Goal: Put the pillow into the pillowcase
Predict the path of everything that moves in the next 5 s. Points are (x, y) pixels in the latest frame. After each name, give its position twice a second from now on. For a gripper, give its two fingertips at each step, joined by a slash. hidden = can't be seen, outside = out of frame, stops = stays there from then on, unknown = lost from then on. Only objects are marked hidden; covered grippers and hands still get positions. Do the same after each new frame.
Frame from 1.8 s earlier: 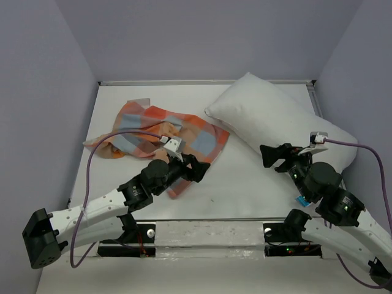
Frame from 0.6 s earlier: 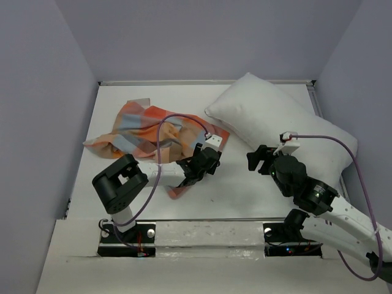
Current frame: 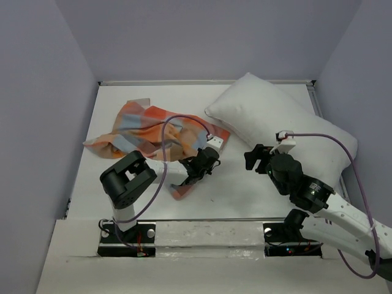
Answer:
white pillow: (283, 130) (283, 130) (285, 133) (283, 138) (265, 155) (268, 164) (262, 157) (257, 155) (254, 152) (253, 155) (255, 159)
orange and blue checked pillowcase: (160, 138) (158, 138) (158, 139) (157, 139) (153, 138) (152, 138) (152, 138) (151, 135) (149, 134) (148, 138) (148, 146)
robot's left gripper: (207, 161)/(208, 162) (195, 131)/(195, 131) (188, 130)/(188, 130) (185, 129)/(185, 129) (184, 117)/(184, 117) (185, 118)/(185, 118) (189, 125)/(189, 125) (183, 126)/(183, 126) (177, 135)/(177, 135) (196, 133)/(196, 133) (199, 158)/(209, 161)
robot's right gripper: (246, 152)/(262, 153) (239, 130)/(258, 129) (230, 92)/(249, 87) (249, 94)/(249, 94) (223, 157)/(223, 157) (221, 155)/(221, 155) (215, 126)/(215, 126) (206, 126)/(206, 126) (212, 114)/(212, 114) (203, 140)/(210, 138) (222, 151)/(240, 146)

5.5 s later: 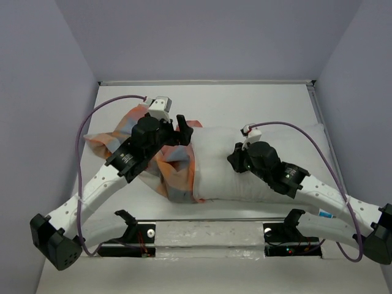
white pillow: (257, 164) (255, 166) (253, 168) (251, 169) (255, 166) (260, 162) (264, 159) (266, 154) (266, 152) (266, 151) (265, 146)
orange and blue checked pillowcase: (149, 154) (151, 156) (152, 159) (155, 160) (159, 149) (164, 139) (169, 128) (174, 122) (173, 120) stops
robot's left gripper: (173, 128)/(193, 130) (167, 124)/(185, 125) (184, 126)/(184, 126) (210, 122)/(210, 122) (225, 122)/(225, 122) (222, 123)/(222, 123) (235, 107)/(252, 111) (173, 148)/(193, 149) (183, 152)/(194, 154) (190, 143)/(190, 143) (205, 100)/(205, 100)
robot's right gripper: (227, 158)/(228, 158) (221, 158)/(237, 152) (210, 145)/(225, 134) (207, 153)/(207, 153) (213, 135)/(213, 135) (228, 122)/(228, 122) (231, 119)/(231, 119) (236, 107)/(246, 110) (217, 132)/(232, 127) (212, 143)/(225, 136) (232, 113)/(232, 113)

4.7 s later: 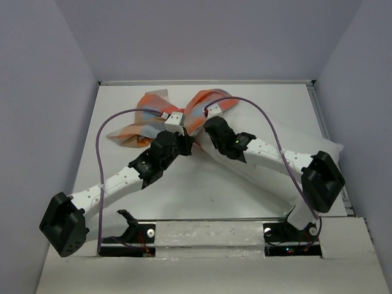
white pillow: (266, 151) (263, 147) (254, 155) (252, 153) (251, 153) (251, 154) (251, 154) (251, 155) (250, 159) stops
orange and blue checked pillowcase: (171, 119) (170, 122) (167, 133) (168, 130) (167, 134) (168, 146) (168, 146) (168, 146) (167, 149) stops
robot's left gripper: (193, 138)/(193, 138) (211, 88)/(211, 88) (206, 150)/(206, 150) (215, 161)/(215, 161) (201, 155)/(218, 161) (188, 111)/(207, 112) (200, 106)/(215, 110) (207, 113)/(207, 113) (201, 114)/(215, 118) (201, 124)/(212, 128) (216, 124)/(216, 124)
robot's right gripper: (219, 135)/(220, 135) (223, 112)/(223, 112) (214, 134)/(214, 134) (202, 138)/(202, 138) (206, 143)/(206, 143) (217, 149)/(226, 148) (230, 137)/(246, 136) (222, 132)/(239, 128) (226, 143)/(226, 143) stops

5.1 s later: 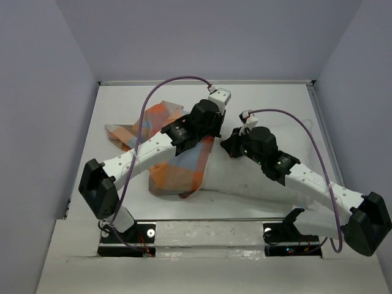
white pillow: (250, 160) (244, 173) (249, 165) (251, 161) (250, 161) (250, 159) (245, 156) (227, 161) (209, 166) (223, 159) (236, 153)
orange and blue checked pillowcase: (167, 149) (165, 129) (176, 114) (179, 109) (179, 109) (176, 109) (166, 114) (139, 128) (112, 143) (136, 132) (163, 117)
robot's left gripper: (222, 124)/(222, 124) (228, 125)/(228, 125) (224, 130)/(238, 133) (172, 145)/(192, 145) (178, 146)/(183, 146) (188, 137)/(188, 137) (201, 128)/(201, 128) (191, 136)/(191, 136) (175, 111)/(175, 111) (208, 113)/(227, 117) (160, 131)/(181, 130)
robot's right gripper: (220, 144)/(220, 144) (208, 144)/(208, 144) (228, 123)/(228, 123) (229, 114)/(242, 115) (206, 147)/(221, 139) (208, 145)/(209, 144) (217, 123)/(217, 123) (195, 133)/(195, 133) (180, 137)/(180, 137) (218, 114)/(226, 118) (206, 115)/(215, 113)

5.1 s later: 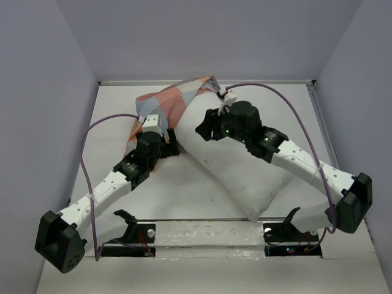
white pillow: (238, 152) (238, 151) (240, 149) (246, 153) (252, 157) (252, 157) (252, 157) (254, 159) (246, 167) (238, 171) (245, 175)
orange and blue checked pillowcase: (167, 115) (166, 115) (169, 115) (163, 120) (157, 124) (156, 124) (156, 124) (156, 124) (156, 128) (158, 124) (165, 121)
robot's left gripper: (157, 143)/(177, 141) (150, 149)/(168, 143) (151, 135)/(151, 135) (114, 83)/(133, 74) (171, 107)/(194, 108) (181, 123)/(198, 126) (184, 120)/(184, 120) (190, 120)/(190, 120) (212, 122)/(212, 122) (223, 119)/(223, 119) (220, 109)/(237, 112)
robot's right gripper: (199, 126)/(208, 123) (203, 146)/(215, 141) (217, 143)/(217, 143) (224, 162)/(224, 162) (222, 163)/(222, 163) (222, 162)/(222, 162) (218, 162)/(227, 158) (196, 148)/(207, 141) (203, 137)/(203, 137) (190, 133)/(190, 133) (195, 133)/(195, 133)

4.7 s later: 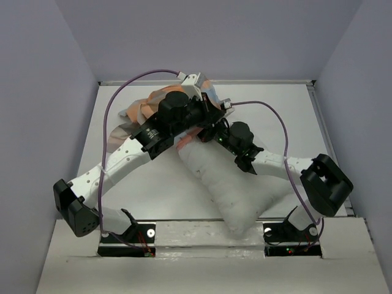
white pillow: (236, 171) (252, 179) (255, 179) (252, 180) (241, 183) (246, 184) (248, 178) (247, 178) (239, 178) stops
orange and blue checked pillowcase: (160, 116) (168, 126) (171, 123) (169, 123) (158, 126) (159, 132) (173, 125) (172, 129) (167, 138) stops
robot's left gripper: (225, 113)/(225, 113) (187, 123)/(207, 126) (178, 158)/(196, 161) (186, 152)/(186, 152) (196, 122)/(196, 122) (200, 122)/(200, 122) (196, 159)/(196, 159) (186, 155)/(203, 161) (198, 115)/(219, 122) (195, 117)/(209, 124) (205, 118)/(205, 118)
robot's right gripper: (188, 125)/(188, 125) (210, 132)/(210, 132) (214, 128)/(214, 128) (216, 129)/(216, 129) (195, 134)/(195, 134) (225, 122)/(225, 122) (200, 140)/(200, 140) (198, 148)/(209, 145) (233, 144)/(240, 143) (232, 140)/(244, 138) (220, 139)/(234, 134)

